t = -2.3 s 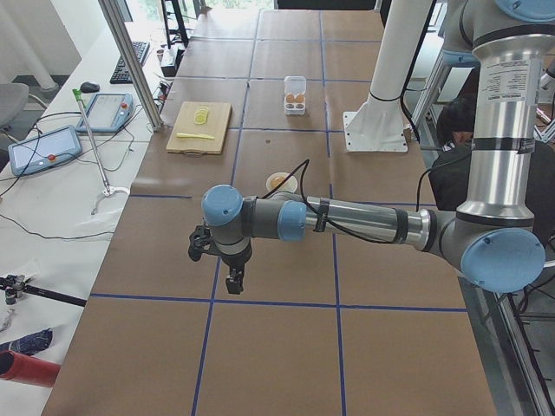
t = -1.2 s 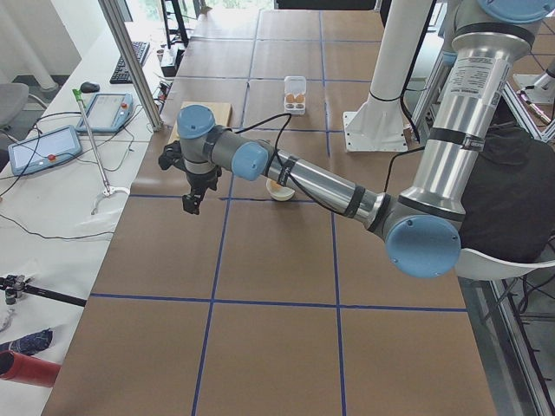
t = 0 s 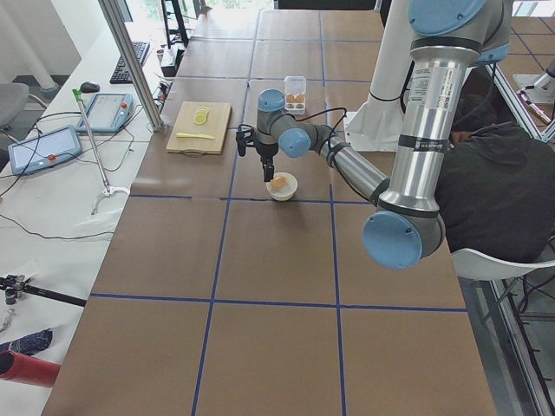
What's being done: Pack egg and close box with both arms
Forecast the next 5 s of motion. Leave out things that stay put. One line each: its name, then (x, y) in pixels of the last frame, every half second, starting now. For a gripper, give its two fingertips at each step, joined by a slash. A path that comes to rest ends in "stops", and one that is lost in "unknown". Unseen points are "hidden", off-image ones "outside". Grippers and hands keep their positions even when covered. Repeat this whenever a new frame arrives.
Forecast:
robot's left gripper: (266, 181)/(263, 163) (279, 181)/(275, 166) (282, 183)/(278, 169) (280, 188)/(277, 174) (281, 191)/(278, 177) (283, 192)/(280, 179) (283, 194)/(280, 181) (283, 195)/(280, 183) stops

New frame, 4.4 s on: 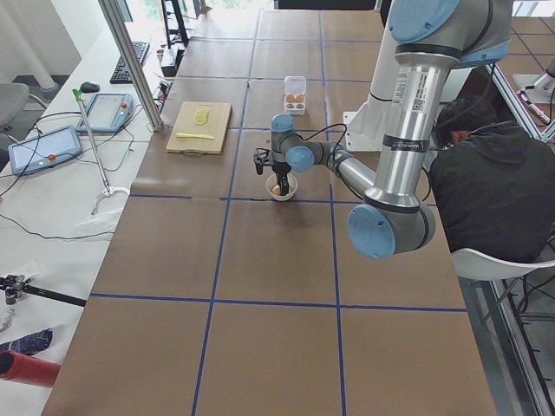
brown egg: (277, 190) (277, 190) (277, 190) (277, 189) (277, 189) (277, 188) (276, 176) (272, 141) (270, 109) (279, 103) (284, 101)
robot's left gripper: (283, 197)/(280, 185) (282, 197)/(279, 185) (282, 197)/(279, 186) (281, 198)/(279, 188) (280, 197)/(278, 189) (280, 196)/(278, 188) (281, 189)/(279, 181) (276, 164)/(275, 155) (272, 116)/(271, 107) (281, 109)/(281, 99) (285, 107)/(285, 98)

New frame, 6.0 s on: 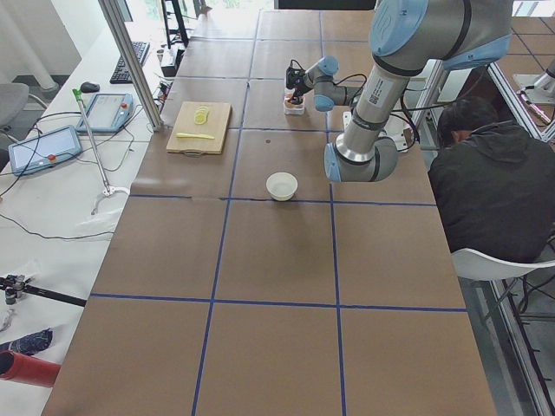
robot's left gripper: (289, 102)/(289, 91) (282, 103)/(284, 85) (264, 114)/(267, 97) (233, 129)/(239, 114) (208, 140)/(219, 126) (201, 143)/(212, 129) (200, 148)/(212, 135) (218, 178)/(229, 162) (210, 210)/(225, 192) (201, 247)/(220, 226) (213, 277)/(235, 254)
robot's right gripper: (273, 1)/outside (271, 3)/outside (269, 17)/(271, 13) (280, 44)/(282, 42) (293, 68)/(293, 68) (296, 84)/(296, 84) (293, 95)/(293, 95) (281, 84)/(282, 82) (261, 53)/(263, 48) (258, 27)/(255, 19) (269, 10)/(266, 3)

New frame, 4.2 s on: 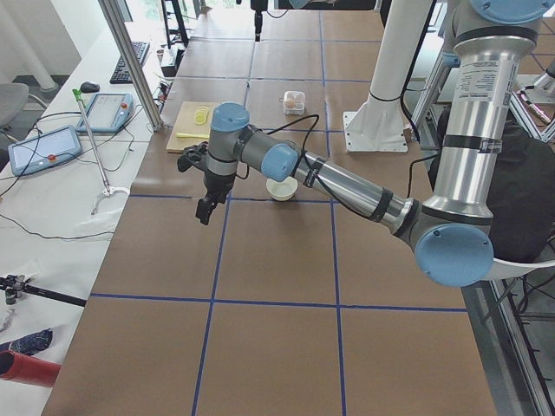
robot's left gripper: (204, 225)/(221, 205) (206, 265)/(228, 243) (213, 282)/(235, 259) (225, 305)/(244, 278) (234, 304)/(247, 275) (238, 306)/(247, 275) (238, 305)/(246, 275) (238, 304)/(245, 274) (235, 301)/(243, 271) (231, 290)/(240, 261) (234, 284)/(242, 254)
robot's right gripper: (258, 42)/(257, 35) (262, 16)/(258, 8) (272, 10)/(270, 3) (277, 8)/(277, 2) stops

